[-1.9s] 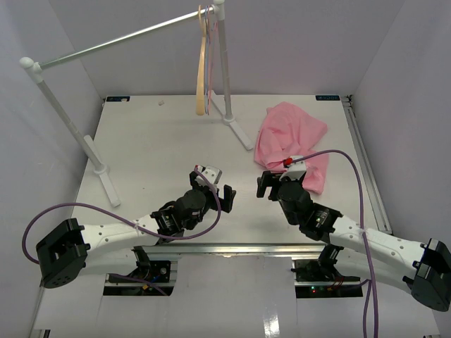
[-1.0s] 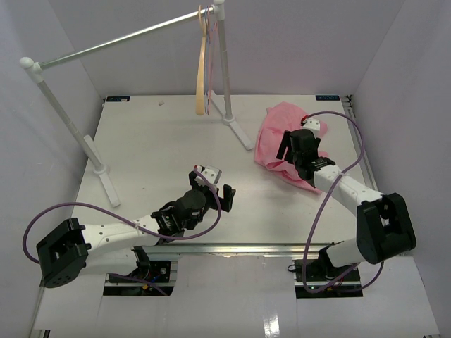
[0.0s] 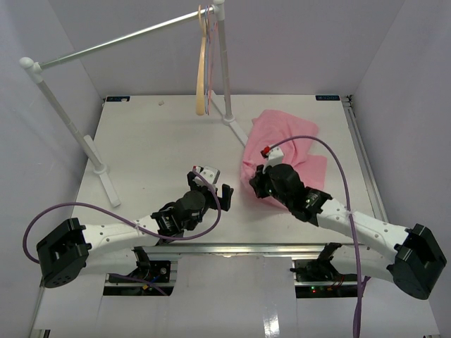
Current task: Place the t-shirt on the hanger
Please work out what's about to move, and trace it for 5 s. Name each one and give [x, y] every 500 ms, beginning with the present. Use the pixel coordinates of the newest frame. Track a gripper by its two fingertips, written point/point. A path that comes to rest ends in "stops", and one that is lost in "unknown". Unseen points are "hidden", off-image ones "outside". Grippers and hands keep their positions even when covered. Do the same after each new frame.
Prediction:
pink t-shirt: [282, 158] [281, 167] [277, 172] [271, 171] [266, 170] [266, 171] [265, 172] [259, 178] [254, 183] stops
robot's left gripper: [210, 180]/[231, 188] [211, 180]/[232, 189] [240, 193]/[258, 203] [230, 202]/[230, 202] [194, 193]/[199, 193] [207, 185]/[222, 187] [217, 198]/[229, 201] [221, 206]/[221, 206] [213, 225]/[213, 225] stops
robot's right gripper: [251, 181]/[251, 181] [253, 211]/[268, 206] [275, 198]/[292, 198] [278, 197]/[295, 198] [277, 204]/[291, 204] [276, 198]/[290, 198] [274, 198]/[287, 197] [272, 201]/[286, 200] [260, 201]/[277, 198] [256, 211]/[270, 207] [261, 212]/[266, 210]

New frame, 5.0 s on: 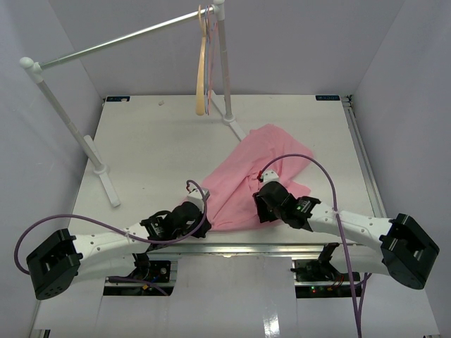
pink t-shirt: [252, 184] [255, 172] [254, 169] [252, 174] [250, 178] stops
robot's left gripper: [210, 225]/[210, 225] [208, 188]/[208, 188] [203, 182]/[203, 182] [190, 200]/[202, 198] [190, 206]/[202, 205] [191, 203]/[202, 202] [191, 204]/[202, 204] stops
robot's right gripper: [259, 213]/[269, 209] [259, 184]/[259, 184] [264, 177]/[264, 177] [259, 218]/[268, 215] [251, 205]/[262, 203] [251, 209]/[263, 207] [249, 221]/[260, 218] [249, 225]/[258, 221] [249, 218]/[254, 216] [252, 219]/[255, 218] [254, 216]/[254, 216]

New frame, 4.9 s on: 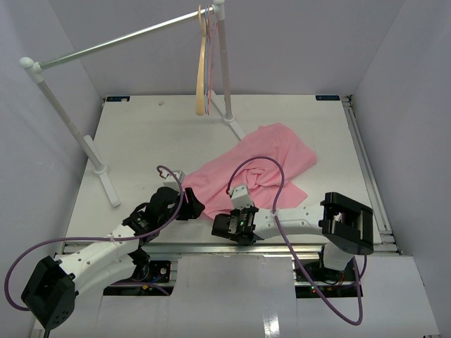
beige hanger: [202, 62] [202, 62] [202, 62] [202, 62] [202, 62] [203, 62] [202, 61] [201, 59] [200, 56] [195, 54] [189, 58]
robot's left gripper: [192, 206]/[203, 206] [194, 183]/[207, 184] [190, 132]/[208, 133] [193, 107]/[213, 109] [187, 87]/[208, 89] [192, 80]/[210, 83] [191, 76]/[204, 79] [194, 76]/[201, 78] [196, 72]/[201, 74] [190, 70]/[195, 71] [185, 67]/[190, 67]
robot's right gripper: [254, 217]/[254, 217] [251, 208]/[251, 208] stops

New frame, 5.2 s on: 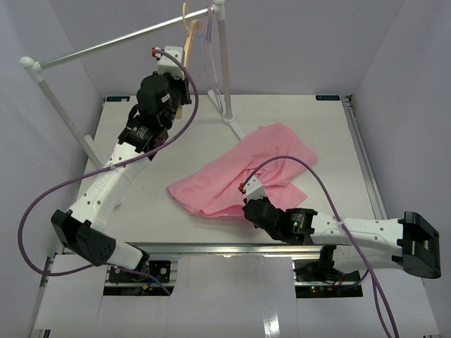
pink t-shirt: [248, 177] [249, 180] [250, 183] [250, 183] [250, 183] [250, 183] [250, 183] [250, 183] [251, 182] [256, 182] [259, 180]
beige hanger: [186, 61] [169, 83] [166, 78] [165, 68] [143, 67] [152, 64] [156, 65] [164, 93] [176, 129] [200, 182] [211, 194]
white clothes rack: [137, 88] [147, 92] [149, 91] [148, 86] [144, 82] stops
blue wire hanger: [210, 61] [226, 72] [227, 72] [227, 63] [220, 57] [222, 58] [219, 60] [218, 60] [216, 60] [215, 60] [219, 60]
pink wire hanger: [214, 61] [229, 72] [231, 72] [229, 63] [222, 57] [224, 58] [222, 60] [220, 60] [219, 60] [218, 60] [222, 60]
robot's left gripper: [181, 78]/[186, 78] [162, 102]/[168, 102] [164, 95]/[170, 95] [161, 85]/[166, 85] [146, 88]/[151, 87] [153, 83]/[158, 83] [156, 88]/[161, 88] [151, 115]/[156, 115] [172, 167]/[175, 168] [181, 200]/[183, 202] [186, 214]/[188, 216]
robot's right gripper: [252, 207]/[252, 207] [252, 207]/[252, 207] [253, 207]/[253, 207] [253, 206]/[254, 206] [254, 207]/[254, 207] [254, 207]/[254, 207] [254, 207]/[254, 206] [254, 206]/[254, 206] [264, 195]/[264, 195] [275, 190]/[275, 190] [275, 183]/[275, 183]

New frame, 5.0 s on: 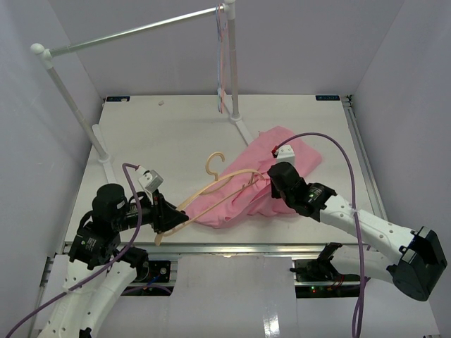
beige hanger: [211, 194] [213, 195] [215, 195] [218, 196] [220, 191] [223, 175] [230, 176] [233, 178] [232, 182] [231, 186] [231, 189]
robot's left gripper: [186, 213]/[188, 216] [187, 215]/[189, 218] [188, 215]/[189, 218] [190, 215]/[192, 218] [194, 210]/[195, 213] [199, 194]/[201, 197] [209, 193]/[210, 195] [213, 194]/[213, 197] [213, 196]/[213, 198] [213, 201]/[213, 204] [212, 204]/[211, 207]
robot's right gripper: [275, 183]/[275, 183] [278, 178]/[278, 178] [280, 177]/[280, 177] [278, 175]/[278, 175] [274, 171]/[274, 171] [264, 158]/[264, 158] [253, 160]/[254, 160] [247, 166]/[248, 165] [242, 171]/[254, 161] [251, 166]/[263, 153] [265, 182]/[270, 161]

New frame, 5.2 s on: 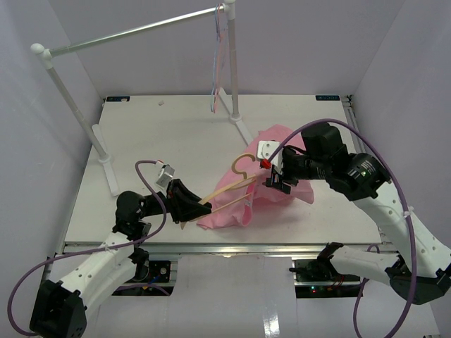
pink t-shirt: [261, 180] [262, 180] [263, 182] [263, 185] [263, 187] [264, 188] [262, 189] [263, 189] [264, 189] [263, 185] [262, 180]
beige hanger: [230, 190] [231, 191] [231, 193] [233, 194] [239, 184] [244, 170] [246, 160] [248, 161] [249, 163] stops
robot's left gripper: [211, 206]/[211, 209] [211, 207]/[211, 210] [212, 207]/[211, 211] [214, 206]/[214, 209] [217, 180]/[218, 187] [205, 146]/[212, 151] [216, 200]/[221, 201] [237, 200]/[245, 200] [244, 203]/[254, 203] [231, 192]/[231, 192] [198, 149]/[198, 149]
robot's right gripper: [263, 183]/[265, 162] [261, 188]/[260, 169] [257, 187]/[256, 176] [254, 191]/[254, 182] [255, 191]/[256, 186] [258, 176]/[260, 172] [257, 166]/[259, 164] [258, 171]/[261, 169] [258, 172]/[261, 170] [261, 176]/[263, 173] [266, 182]/[268, 179]

